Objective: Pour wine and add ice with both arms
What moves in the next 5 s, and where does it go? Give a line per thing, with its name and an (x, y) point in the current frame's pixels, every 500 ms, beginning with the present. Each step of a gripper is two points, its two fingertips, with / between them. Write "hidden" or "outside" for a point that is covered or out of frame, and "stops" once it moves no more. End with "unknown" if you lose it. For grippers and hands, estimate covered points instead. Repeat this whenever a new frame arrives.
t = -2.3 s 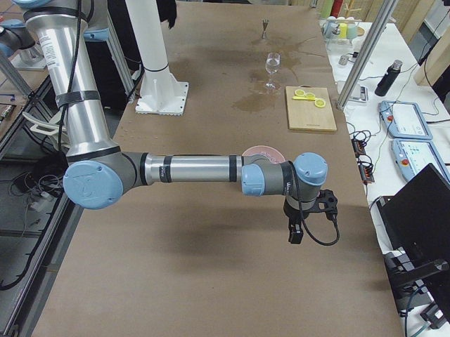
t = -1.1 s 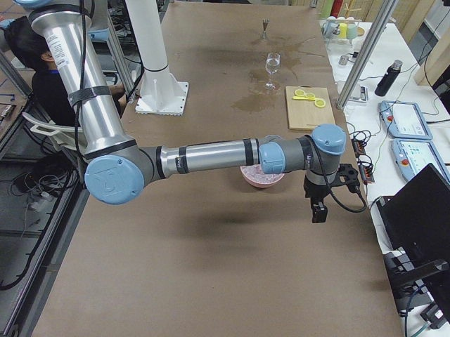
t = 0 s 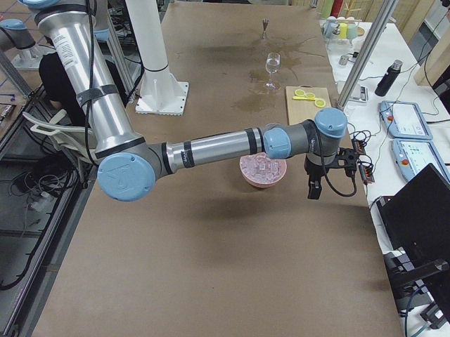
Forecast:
robot's left gripper: outside outside/(264, 2) (259, 2)/(260, 5) (261, 9)/(262, 12) (260, 16)/(262, 20) (259, 20)/(261, 25) (259, 23)/(260, 29) (260, 25)/(262, 31) (261, 28)/(263, 34) stops
robot's right gripper: (310, 175)/(311, 197) (302, 150)/(303, 168) (289, 141)/(289, 157) (281, 145)/(281, 158) (271, 154)/(270, 167) (269, 160)/(268, 171) (266, 159)/(265, 169) (263, 164)/(263, 172) (262, 168)/(262, 171) (263, 167)/(263, 167) (261, 161)/(261, 162)

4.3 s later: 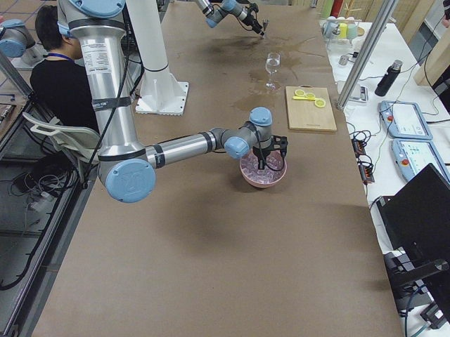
clear ice cube: (258, 176) (258, 176) (258, 176) (258, 176) (258, 176) (258, 176) (258, 176) (258, 176) (259, 177) (262, 174) (268, 169)
robot's right gripper: (263, 168)/(263, 168) (262, 163)/(262, 163) (261, 159)/(260, 166) (260, 159)/(258, 172) (259, 167)/(258, 174) (259, 169)/(258, 174) (259, 169)/(259, 173) (260, 168)/(259, 175) (261, 169)/(260, 177) (262, 171)/(261, 175) (268, 167)/(268, 171)

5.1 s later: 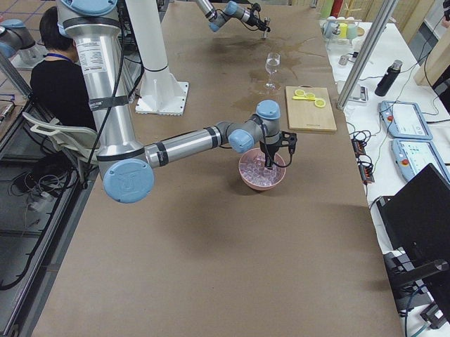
steel jigger: (266, 28) (268, 26) (270, 23) (274, 19) (280, 13) (278, 21) hidden hidden hidden hidden hidden
clear ice cube: (269, 168) (279, 154) (290, 139) (293, 125) (290, 113) stops
robot's left gripper: (269, 29)/(270, 31) (270, 29)/(271, 31) (273, 26)/(273, 27) (277, 20)/(277, 22) (284, 14)/(284, 16) (289, 27)/(289, 29) (284, 41)/(284, 44) (280, 41)/(279, 44) stops
robot's right gripper: (271, 164)/(271, 168) (285, 145)/(284, 149) (293, 130)/(292, 135) (297, 122)/(296, 126) (291, 108)/(291, 112) (288, 106)/(288, 110) stops

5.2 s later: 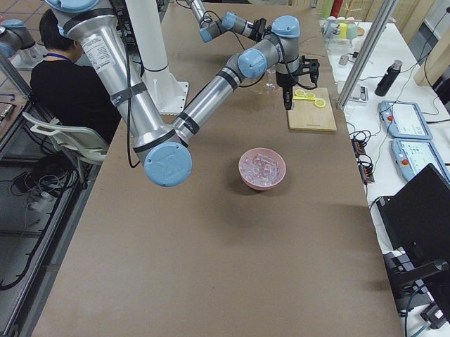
clear ice cube: (288, 110) (289, 109) (289, 108) (289, 108) (289, 109) (289, 110) (288, 110) (287, 109) (289, 105) (291, 101) (296, 100)
robot's right gripper: (288, 105)/(288, 109) (289, 104)/(289, 108) (289, 102)/(289, 107) (289, 103)/(289, 107) (289, 103)/(289, 108) (289, 105)/(289, 109) (287, 107)/(288, 111) (286, 106)/(287, 110) (286, 102)/(287, 105) (290, 97)/(291, 100) (294, 95)/(295, 98)

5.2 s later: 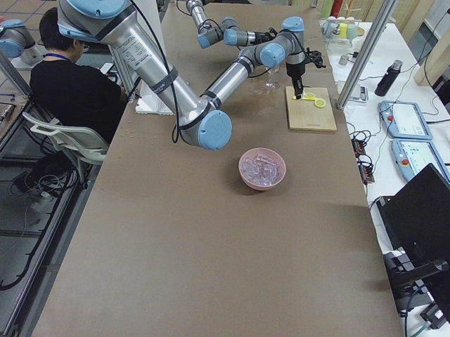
clear ice cube: (298, 99) (299, 98) (300, 96) (300, 96) (300, 97) (294, 87) (288, 76) (280, 64) (273, 53) (272, 62) (272, 68)
robot's left gripper: (283, 40)/(282, 44) (284, 38)/(283, 41) (284, 36)/(283, 39) (284, 34)/(283, 37) (282, 34)/(281, 38) (281, 30)/(281, 33) (283, 17)/(282, 20) (284, 4)/(284, 6) (273, 2)/(272, 3) (267, 1)/(267, 3) (268, 14)/(268, 16)
robot's right gripper: (297, 96)/(298, 99) (299, 93)/(300, 96) (299, 94)/(300, 97) (299, 94)/(300, 97) (299, 95)/(300, 97) (297, 90)/(298, 93) (287, 71)/(288, 74) (275, 56)/(276, 59) (272, 50)/(273, 53) stops

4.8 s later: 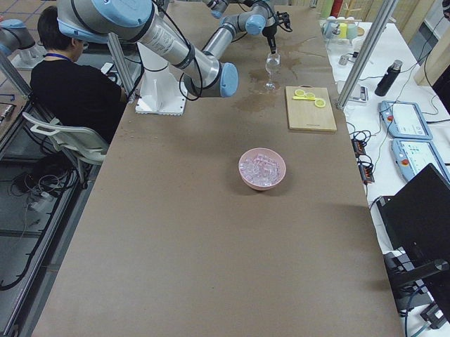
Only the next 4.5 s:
robot's left gripper: (267, 11)/(267, 13) (267, 19)/(267, 20) (266, 27)/(266, 28) (265, 30)/(265, 32) (264, 32)/(264, 33) (264, 30)/(263, 35) (261, 27)/(260, 33) (257, 23)/(255, 29) (252, 20)/(250, 25) (252, 15)/(250, 20)
robot's right gripper: (273, 51)/(273, 54) (273, 52)/(274, 55) (276, 44)/(279, 56) (293, 56)/(298, 68) (307, 84)/(312, 98) (312, 110)/(317, 126) (315, 122)/(320, 140) (313, 142)/(318, 161) (306, 163)/(310, 184) (300, 181)/(304, 204)

